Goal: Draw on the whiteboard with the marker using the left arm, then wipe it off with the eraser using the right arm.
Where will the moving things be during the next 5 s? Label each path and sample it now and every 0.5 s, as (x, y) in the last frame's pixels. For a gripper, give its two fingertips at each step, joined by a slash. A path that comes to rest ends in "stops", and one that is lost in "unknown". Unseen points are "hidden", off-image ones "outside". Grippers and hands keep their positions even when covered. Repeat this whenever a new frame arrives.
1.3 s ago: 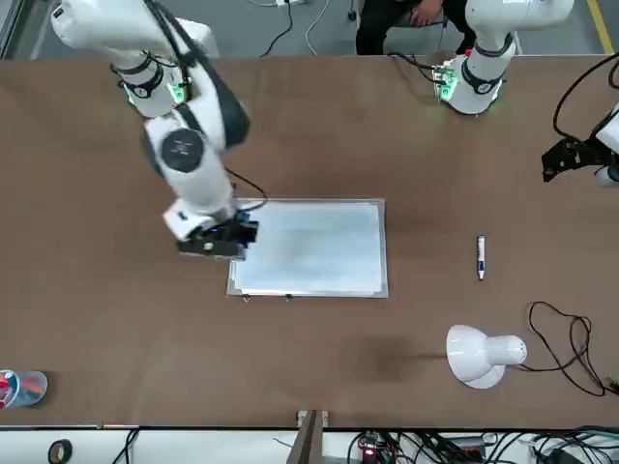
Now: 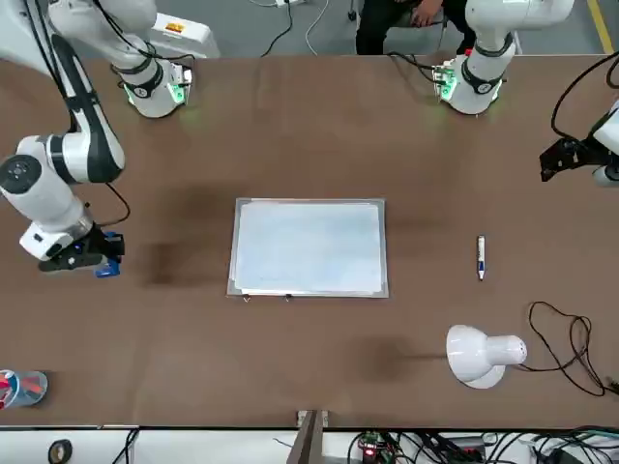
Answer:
left gripper: (122, 251)/(98, 251) (123, 252)/(99, 252) (124, 253)/(101, 252) (126, 253)/(103, 252) (127, 253)/(102, 253) (129, 254)/(101, 253) (132, 255)/(100, 253) (133, 257)/(98, 254) (125, 254)/(86, 250) (110, 248)/(68, 244) outside
right gripper: (545, 181)/(543, 175) (550, 180)/(548, 174) (555, 180)/(554, 174) (561, 180)/(559, 173) stops

